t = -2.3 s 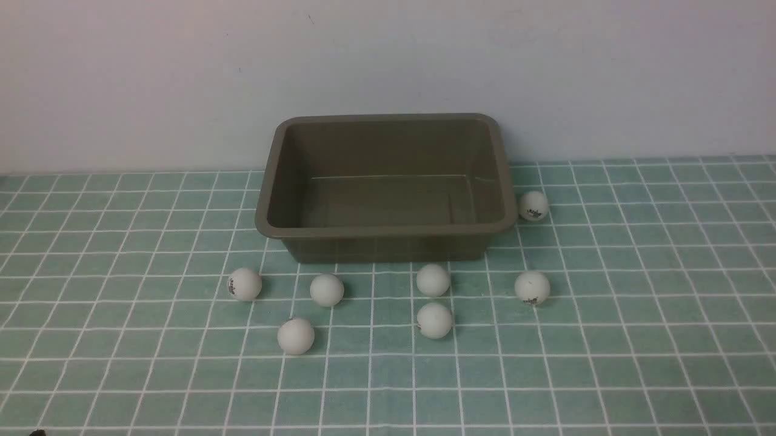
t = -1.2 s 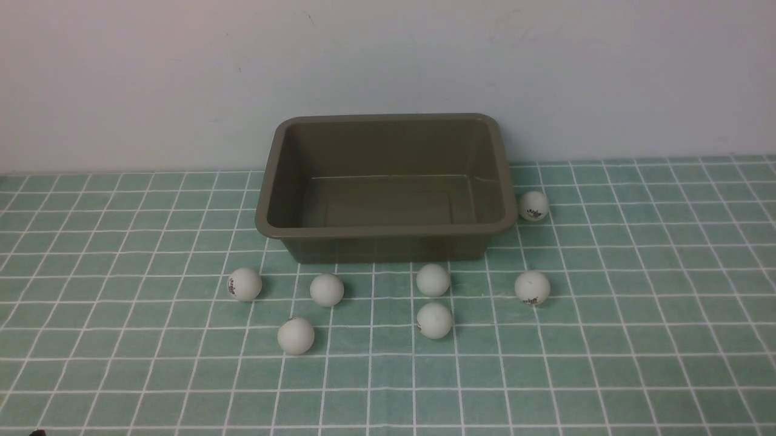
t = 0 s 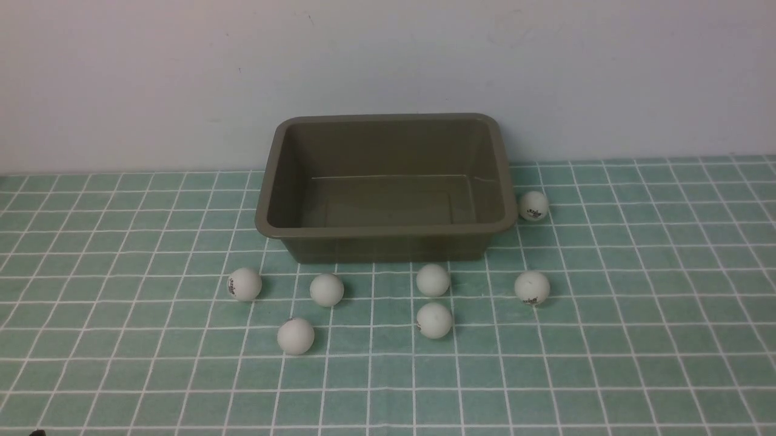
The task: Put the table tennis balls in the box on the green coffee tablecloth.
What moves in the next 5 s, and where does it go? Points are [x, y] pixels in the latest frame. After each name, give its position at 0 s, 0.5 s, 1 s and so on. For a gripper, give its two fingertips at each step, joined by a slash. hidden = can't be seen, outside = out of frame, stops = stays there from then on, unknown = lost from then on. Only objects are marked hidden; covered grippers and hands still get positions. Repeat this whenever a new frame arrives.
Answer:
robot's left gripper: outside outside outside/[43, 409] outside/[32, 378] [22, 379]/[85, 397] [4, 339]/[81, 369] [3, 340]/[80, 369] [2, 341]/[79, 369] [2, 341]/[79, 368] [6, 346]/[82, 374] [8, 351]/[84, 379]
robot's right gripper: outside outside outside outside outside [701, 353]/[728, 325] [604, 256]/[633, 233] [552, 251]/[577, 236] [513, 283]/[535, 265] [519, 291]/[540, 272] [523, 247]/[541, 230]

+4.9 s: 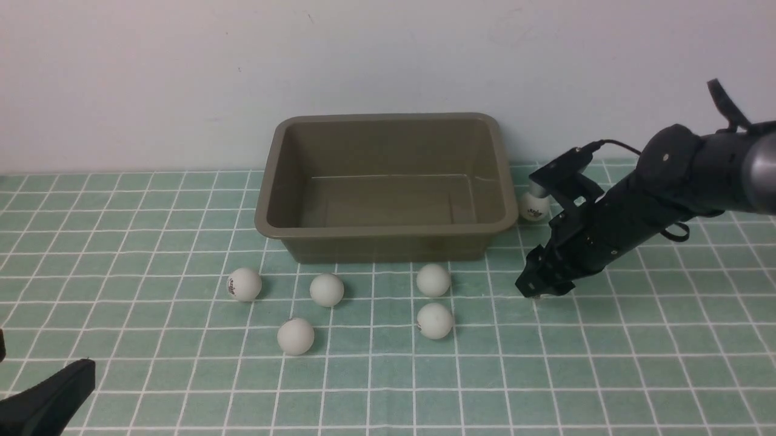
white table tennis ball: [533, 206] [533, 206] [533, 206] [533, 206] [533, 206] [533, 206] [533, 206] [533, 206] [501, 194] [469, 181] [398, 196]
robot's left gripper: [7, 349]/[83, 376] [9, 353]/[85, 380] [16, 364]/[90, 392] [24, 379]/[96, 409] [40, 411]/outside [42, 415]/outside [42, 415]/outside [40, 412]/outside [39, 409]/outside [44, 347]/[111, 366] [51, 235]/[116, 260]
robot's right gripper: [523, 277]/[540, 261] [478, 188]/[495, 174] [487, 181]/[513, 158] [549, 168]/[569, 142] [534, 182]/[553, 163] [524, 209]/[542, 193] [515, 210]/[529, 199] [512, 116]/[527, 109] [454, 184]/[470, 168] [493, 26]/outside outside

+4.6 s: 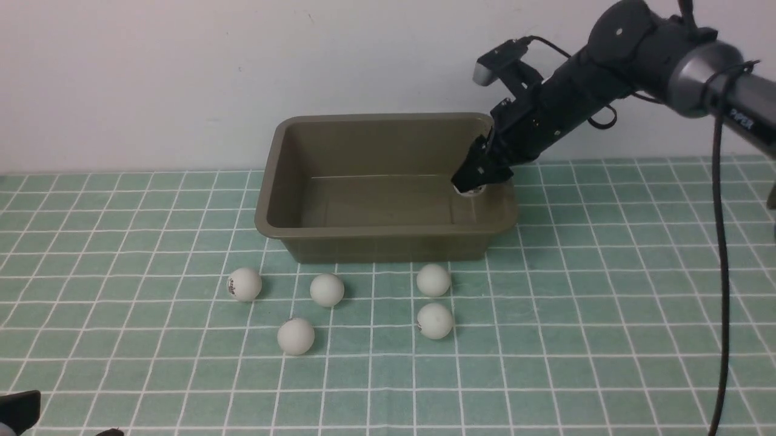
white table tennis ball: [469, 183] [380, 199] [335, 210] [321, 216] stops
robot's left gripper: [56, 330]/[120, 348] [52, 235]/[116, 261] [58, 227]/[122, 252] [58, 226]/[122, 251] [135, 206]/[180, 225] [174, 228]/[211, 245] [209, 248]/[237, 267] [239, 257]/[266, 281] [236, 257]/[265, 280] [239, 280]/[263, 298] [230, 262]/[248, 276]
robot's right gripper: outside outside [597, 52]/[610, 44] outside [754, 233]/outside [738, 255]/[775, 238] stops

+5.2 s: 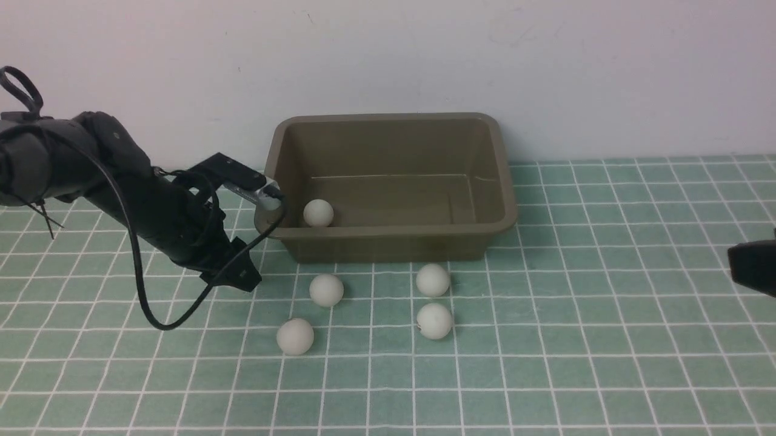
white table tennis ball: hidden hidden [338, 177] [358, 179] [377, 180] [388, 179] [404, 178] [426, 176] [432, 177] [413, 178] [404, 179]
white table tennis ball: [296, 337] [296, 337] [296, 337] [296, 337] [296, 337] [296, 337] [301, 336] [310, 335] hidden [308, 334] [336, 171]
robot's left gripper: [227, 232]/[246, 247] [303, 177]/[320, 192] [332, 174]/[353, 194] [236, 172]/[263, 186] [223, 245]/[244, 248] [257, 316]/[279, 321] [281, 323]/[311, 332] [289, 323]/[320, 334] [293, 331]/[324, 343] [301, 325]/[324, 336] [325, 180]/[349, 196]
robot's right gripper: [739, 259]/[775, 241] [744, 259]/outside [746, 267]/outside [748, 256]/outside [752, 250]/outside [753, 242]/outside stops

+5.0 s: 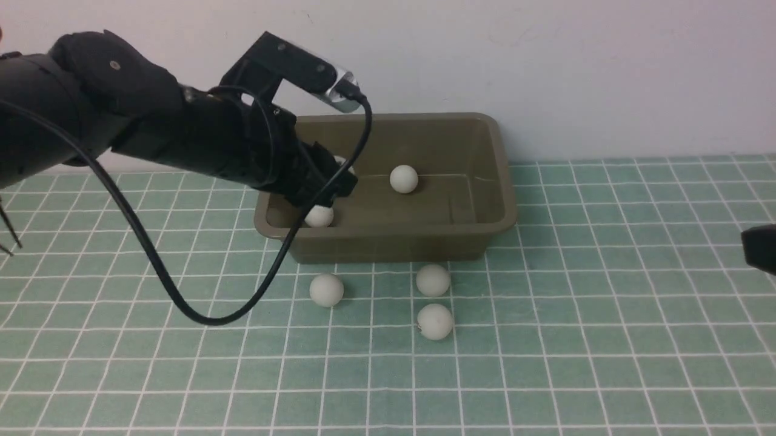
white table tennis ball: [404, 179] [411, 178] stops
white table tennis ball: [336, 171] [375, 180] [357, 217] [347, 238] stops
robot's left gripper: [325, 180]/[349, 196] [366, 181]/[385, 195] [333, 123]/[361, 143] [209, 172]/[243, 191] [239, 270]/[273, 282] [296, 297]/[326, 303] [315, 297]/[349, 312] [302, 250]/[317, 258] [266, 271]/[283, 281] [298, 272]/[338, 291] [300, 282]/[342, 294]
robot's right gripper: [752, 242]/outside [752, 257]/outside [752, 260]/outside [752, 236]/outside [753, 232]/outside [753, 232]/outside [759, 225]/outside [768, 220]/outside [769, 202]/outside stops

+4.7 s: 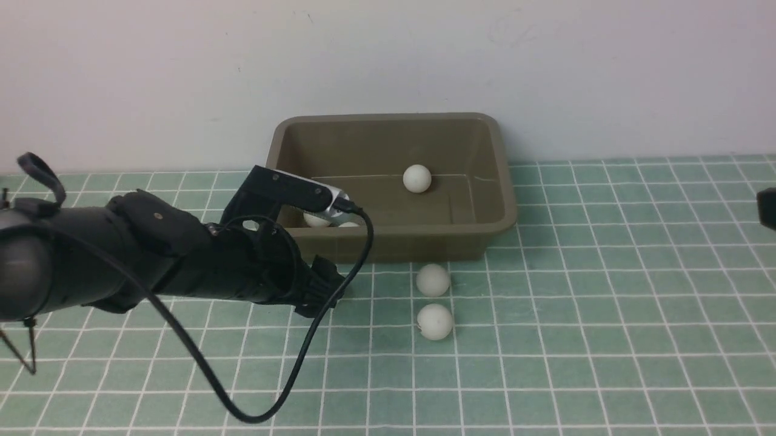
white table tennis ball: hidden hidden hidden hidden hidden [383, 204] [435, 224] hidden hidden hidden hidden
robot's left gripper: [302, 274]/[343, 290] [301, 282]/[342, 293] [307, 287]/[347, 298] [319, 283]/[343, 289] [359, 268]/[382, 278] [349, 170]/[370, 188] [316, 93]/[352, 114] [384, 111]/[410, 124] [391, 290]/[406, 301] [467, 334]/[485, 345] [424, 305]/[454, 325]

